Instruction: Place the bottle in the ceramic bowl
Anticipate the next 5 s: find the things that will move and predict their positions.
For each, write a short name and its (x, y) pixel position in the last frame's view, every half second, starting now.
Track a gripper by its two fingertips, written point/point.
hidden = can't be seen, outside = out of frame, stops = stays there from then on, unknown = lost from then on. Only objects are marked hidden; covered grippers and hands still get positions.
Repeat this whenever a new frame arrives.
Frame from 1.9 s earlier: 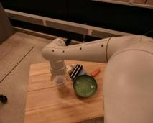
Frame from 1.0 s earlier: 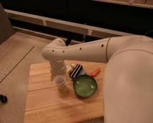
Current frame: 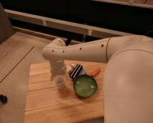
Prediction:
robot's right gripper: (54, 81)/(69, 80) (49, 72)/(64, 70) (49, 62)/(63, 60) (54, 60)/(67, 60) (57, 63)/(70, 65) (58, 69)/(70, 71) (57, 71)/(68, 73) (56, 72)/(67, 74) (57, 74)/(68, 77) (63, 75)/(66, 76) (69, 66)/(69, 66)

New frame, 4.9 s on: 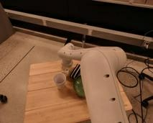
small white bottle: (67, 68) (71, 67) (74, 65) (76, 64) (73, 63) (72, 66) (70, 69) (69, 72) (69, 72) (70, 71) (70, 70)
robot's right gripper: (68, 69)/(68, 69) (74, 61)/(75, 61) (78, 64)/(79, 64) (78, 64)/(79, 64) (72, 65)/(73, 65) (65, 69)/(66, 70) (70, 72)/(71, 72) (70, 72)/(71, 72) (70, 72)/(71, 72) (72, 71)/(73, 71) (72, 71)/(73, 71)

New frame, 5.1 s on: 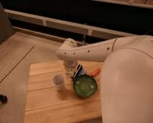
small white bottle: (70, 70) (70, 70) (70, 70) (73, 71) (81, 74) (85, 80) (79, 80) (78, 81) (81, 83) stops
robot's right gripper: (72, 71)/(73, 71) (72, 71)/(73, 71) (72, 71)/(73, 71) (75, 68)/(76, 68) (84, 70)/(85, 70) (85, 80)/(87, 80) (79, 80)/(80, 80) (79, 81)/(80, 81) (81, 83)/(83, 83) (77, 82)/(87, 84) (74, 82)/(90, 84)

